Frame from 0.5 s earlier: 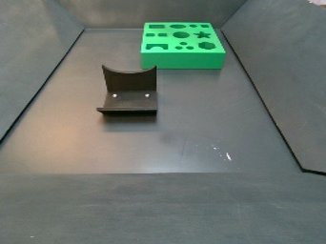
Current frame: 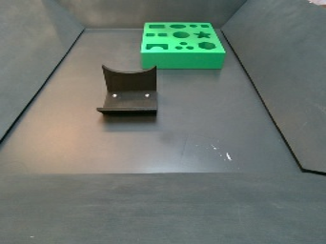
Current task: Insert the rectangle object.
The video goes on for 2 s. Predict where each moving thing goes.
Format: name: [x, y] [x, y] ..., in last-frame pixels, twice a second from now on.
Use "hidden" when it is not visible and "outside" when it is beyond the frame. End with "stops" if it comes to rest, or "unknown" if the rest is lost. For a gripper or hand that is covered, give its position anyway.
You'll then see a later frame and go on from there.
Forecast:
blue rectangular block: hidden [157, 5] [158, 8] [158, 11] [158, 13]

